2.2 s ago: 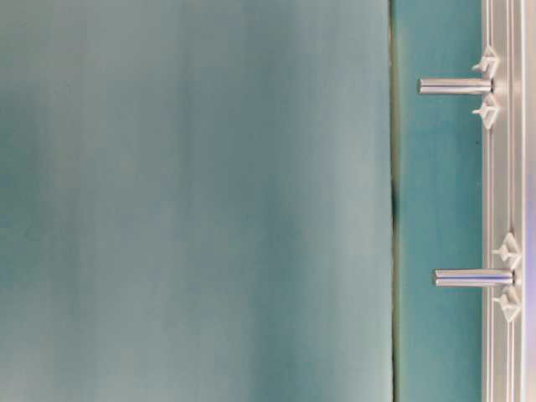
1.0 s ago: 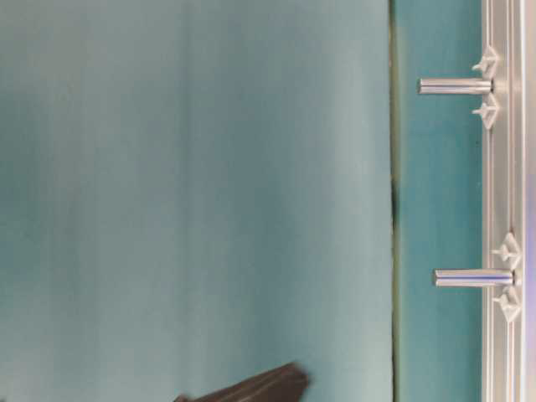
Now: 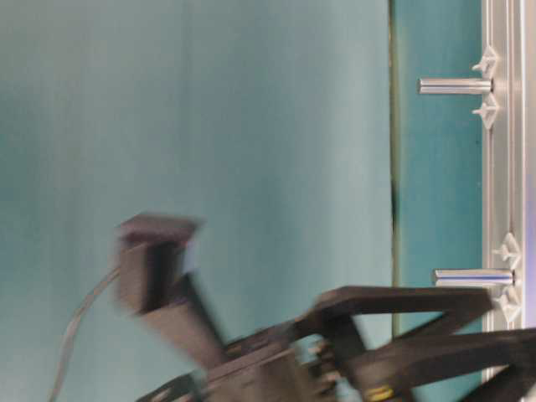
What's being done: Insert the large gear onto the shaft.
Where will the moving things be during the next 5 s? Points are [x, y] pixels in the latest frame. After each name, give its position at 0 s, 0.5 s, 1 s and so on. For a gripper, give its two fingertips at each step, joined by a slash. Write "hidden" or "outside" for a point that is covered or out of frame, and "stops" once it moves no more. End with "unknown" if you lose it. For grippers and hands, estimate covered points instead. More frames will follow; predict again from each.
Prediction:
black robot gripper: [534, 345]/[490, 298] outside outside outside outside outside outside outside outside outside [534, 295]/[493, 266]

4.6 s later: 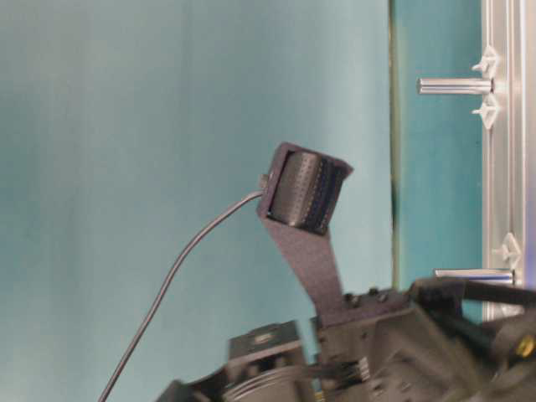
large blue gear: hidden [531, 261] [418, 220] [375, 153] [396, 96] [409, 90] [421, 83] [415, 80] [405, 78] [414, 80] [423, 83]
black robot gripper: outside [534, 295]/[493, 266] [402, 228]/[362, 217] [371, 162]/[337, 155] [395, 102]/[365, 100] [408, 89]/[379, 87] [420, 76]/[393, 74] [412, 72]/[387, 70] [399, 71]/[377, 68] [410, 72]/[388, 70] [421, 75]/[397, 73]

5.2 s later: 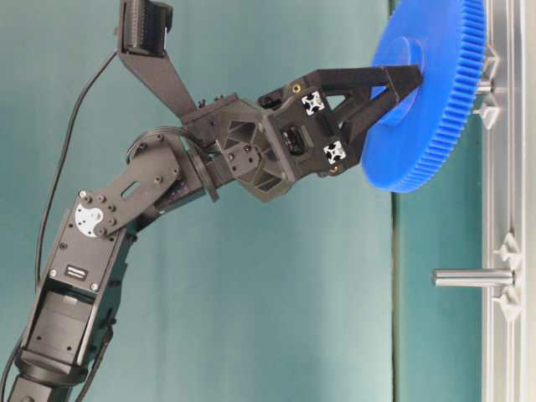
black robot gripper: [421, 75]/[397, 75] [422, 80]/[395, 79] [423, 77]/[396, 77] [423, 74]/[397, 76] [421, 71]/[396, 73] [419, 71]/[396, 74] [420, 77]/[396, 79] [423, 92]/[398, 87] [420, 95]/[398, 89] [414, 90]/[396, 86] [407, 86]/[394, 83]

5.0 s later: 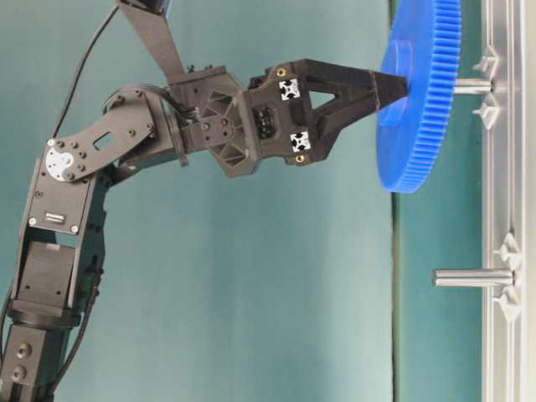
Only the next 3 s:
large blue gear: [419, 85] [431, 86] [443, 86] [463, 87] [478, 87] stops
black robot gripper: [407, 86]/[394, 83] [401, 81]/[391, 78] [395, 76]/[388, 73] [395, 84]/[388, 81] [389, 106]/[381, 103] [339, 167]/[332, 163] [300, 230]/[288, 225]

